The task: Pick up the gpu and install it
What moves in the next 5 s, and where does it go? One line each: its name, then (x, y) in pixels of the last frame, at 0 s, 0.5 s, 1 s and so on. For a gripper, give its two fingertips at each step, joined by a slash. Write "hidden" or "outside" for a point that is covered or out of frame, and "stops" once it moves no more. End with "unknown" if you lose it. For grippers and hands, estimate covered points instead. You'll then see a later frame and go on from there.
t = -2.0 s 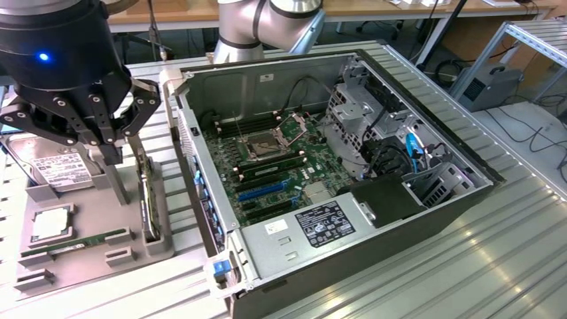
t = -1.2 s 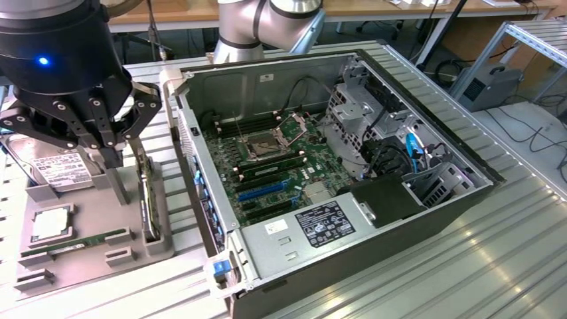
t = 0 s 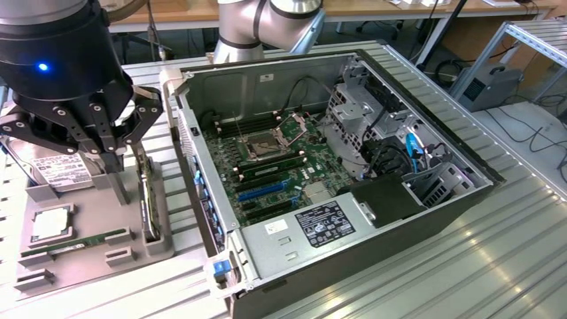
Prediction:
gripper: (117, 166)/(117, 166) (118, 169)/(117, 169) (118, 171)/(117, 171) (118, 173)/(118, 173) (118, 173)/(118, 173) (118, 173)/(118, 173) (118, 173)/(117, 173) (130, 171)/(106, 175) (139, 168)/(95, 176) stops

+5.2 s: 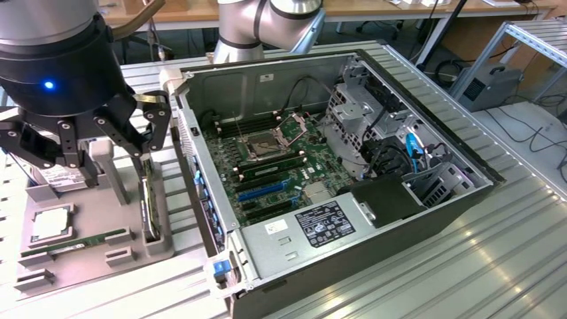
gripper: (140, 171)/(97, 179) (141, 171)/(98, 179) (141, 172)/(99, 180) (142, 173)/(100, 182) (142, 175)/(100, 183) (143, 177)/(101, 185) (143, 178)/(102, 186) (144, 179)/(103, 187) stops

